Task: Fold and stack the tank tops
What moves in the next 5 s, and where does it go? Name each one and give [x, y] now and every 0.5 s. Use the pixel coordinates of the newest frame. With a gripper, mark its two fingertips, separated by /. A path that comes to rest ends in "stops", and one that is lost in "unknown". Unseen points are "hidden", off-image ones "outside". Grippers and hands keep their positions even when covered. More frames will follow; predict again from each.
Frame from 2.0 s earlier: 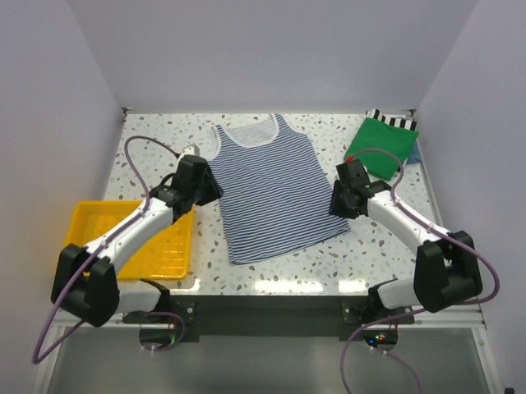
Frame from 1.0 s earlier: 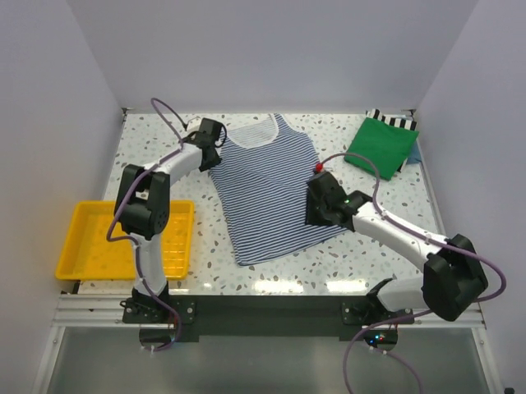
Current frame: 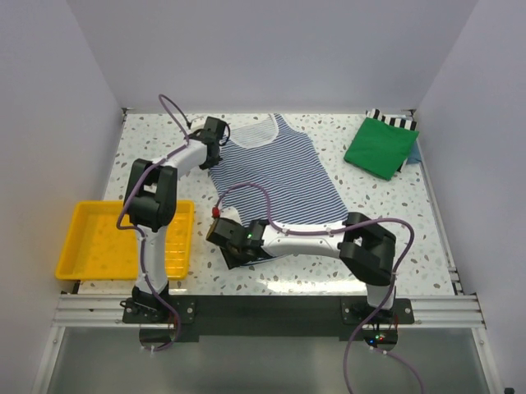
blue and white striped tank top: [275, 190] [275, 190] [274, 193] [273, 196] [273, 196] [273, 196] [273, 196] [269, 197] [264, 199] [266, 199] [269, 200]
robot's left gripper: [207, 165]/[208, 165] [206, 164]/[206, 164] [199, 163]/[199, 163] [197, 175]/[203, 172] [201, 172]/[206, 168] [202, 173]/[206, 171] [201, 175]/[206, 172] [204, 172]/[204, 172] [190, 165]/[190, 165] [214, 141]/[214, 141] [239, 153]/[239, 153]
robot's right gripper: [231, 262]/[240, 258] [239, 260]/[240, 259] [242, 264]/[242, 264] [239, 266]/[239, 266] [239, 267]/[239, 267] [239, 267]/[239, 267] [239, 267]/[239, 267] [239, 268]/[239, 268] [220, 267]/[220, 267] [249, 250]/[249, 250] [267, 260]/[267, 260]

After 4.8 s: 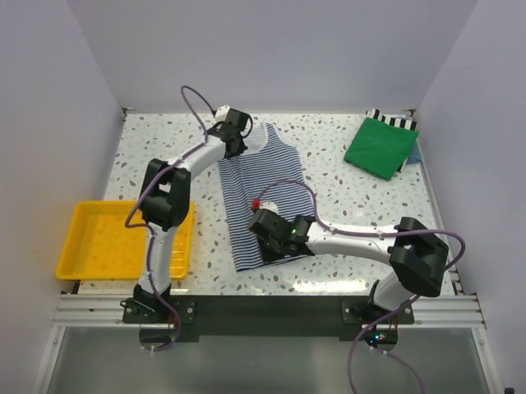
blue and white striped tank top: [267, 199] [270, 200] [270, 200] [270, 200] [267, 202] [262, 208] [259, 213] stops
robot's left gripper: [235, 150]/[235, 150] [241, 152]/[241, 152] [241, 149]/[250, 146] [253, 189]/[259, 187] [241, 211]/[246, 210] [227, 203]/[234, 202] [259, 200]/[268, 202] [283, 246]/[291, 251] [286, 269]/[295, 276] [287, 282]/[294, 289] [287, 288]/[287, 288]
robot's right gripper: [263, 258]/[263, 258] [271, 259]/[271, 259] [279, 249]/[287, 248] [304, 203]/[311, 204] [307, 230]/[313, 231] [280, 264]/[287, 264] [318, 186]/[325, 190] [315, 183]/[321, 186] stops

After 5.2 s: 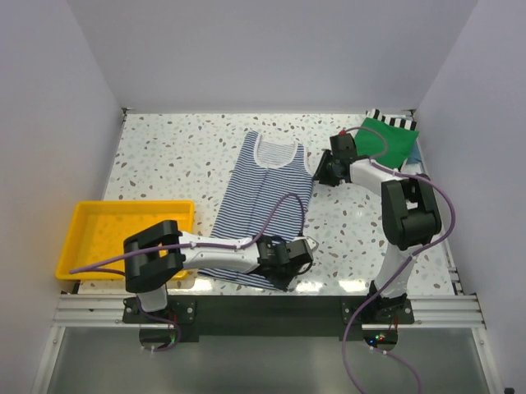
blue and white striped tank top: [259, 213] [259, 211] [259, 211] [272, 208] [274, 204] [267, 205] [264, 206] stops
robot's left gripper: [283, 285]/[283, 285] [269, 273]/[269, 273] [269, 273]/[269, 273] [281, 274]/[281, 274] [262, 261]/[262, 261] [250, 265]/[250, 265] [244, 267]/[244, 267] [237, 268]/[243, 269] [233, 244]/[240, 244] [250, 242]/[251, 242] [247, 252]/[248, 253]
robot's right gripper: [313, 179]/[319, 181] [308, 181]/[313, 183] [314, 181]/[315, 182] [333, 182]/[333, 182] [322, 163]/[322, 163] [288, 163]/[288, 163] [287, 161]/[287, 161] [278, 159]/[287, 160] [284, 155]/[290, 156] [286, 170]/[287, 170] [279, 168]/[280, 168]

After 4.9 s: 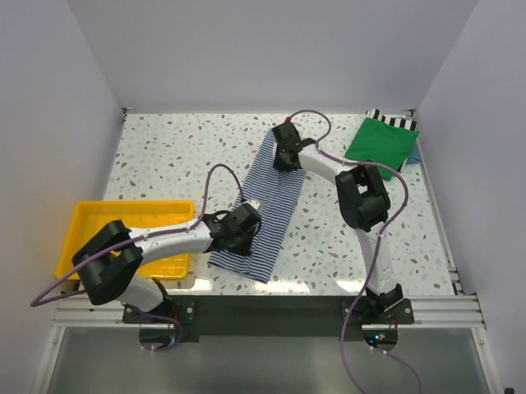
blue and white striped tank top: [261, 206] [270, 201] [279, 195] [279, 195] [279, 195] [279, 195] [279, 195] [279, 195] [279, 195] [277, 198] [272, 211]
robot's left gripper: [248, 251]/[249, 251] [267, 251]/[267, 251] [278, 244]/[279, 244] [256, 221]/[269, 224] [239, 251]/[256, 254] [239, 261]/[254, 263] [242, 260]/[256, 261] [238, 258]/[252, 257] [245, 256]/[251, 255] [247, 259]/[247, 259] [240, 284]/[240, 284]
robot's right gripper: [280, 168]/[280, 168] [274, 161]/[276, 161] [270, 145]/[280, 147] [280, 138]/[297, 141] [302, 238]/[318, 240] [299, 258]/[315, 261] [298, 258]/[312, 263] [298, 259]/[308, 264] [298, 260]/[306, 263] [304, 263]/[304, 264] [301, 284]/[301, 284]

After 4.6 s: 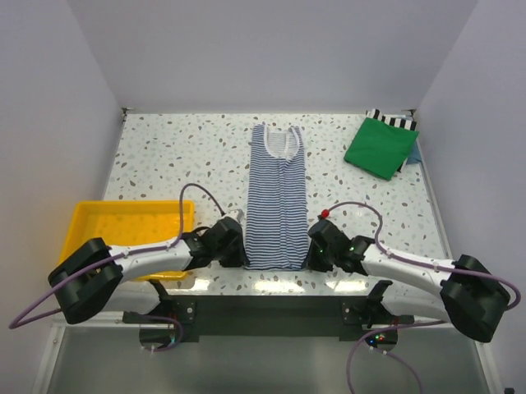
blue and white striped tank top: [277, 199] [270, 216] [270, 198] [270, 186] [268, 176] [268, 174] [268, 173] [270, 179] [275, 208] [277, 222] [277, 222]
robot's left gripper: [248, 263]/[248, 263] [241, 279]/[241, 279] [244, 233]/[244, 233] [248, 189]/[248, 189] [242, 169]/[249, 167] [238, 160]/[245, 157] [245, 174]/[247, 173] [234, 178]/[237, 177] [227, 227]/[234, 224] [232, 256]/[246, 255] [236, 264]/[249, 262]
robot's right gripper: [303, 267]/[303, 267] [298, 278]/[298, 278] [293, 239]/[293, 239] [290, 191]/[290, 191] [290, 169]/[294, 169] [292, 167]/[304, 169] [278, 167]/[289, 168] [276, 172]/[292, 171] [273, 206]/[291, 203] [283, 209]/[306, 208] [303, 250]/[321, 253]

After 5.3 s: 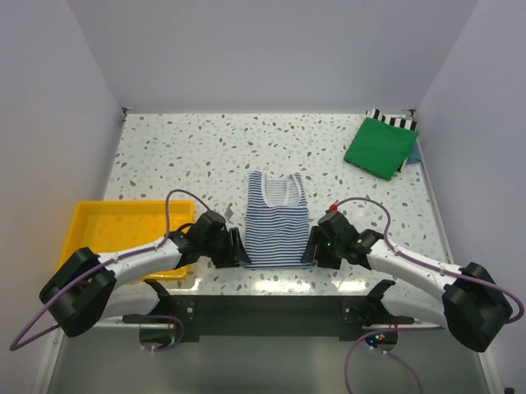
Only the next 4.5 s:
blue and white striped tank top: [277, 222] [277, 222] [277, 222] [277, 225] [276, 225] [279, 214] [286, 183] [288, 183] [292, 186] [281, 188]
robot's left gripper: [239, 265]/[250, 262] [242, 268]/[251, 265] [247, 269]/[249, 268] [243, 278]/[243, 278] [250, 250]/[250, 250] [249, 207]/[249, 207] [253, 149]/[264, 144] [254, 151]/[263, 148] [267, 181]/[275, 180] [263, 218]/[271, 216]
robot's right gripper: [302, 260]/[317, 265] [301, 262]/[310, 267] [304, 265]/[307, 267] [304, 273]/[304, 273] [301, 249]/[301, 249] [305, 210]/[306, 210] [311, 154]/[324, 160] [301, 170]/[314, 173] [309, 191]/[319, 193] [279, 171]/[291, 170]

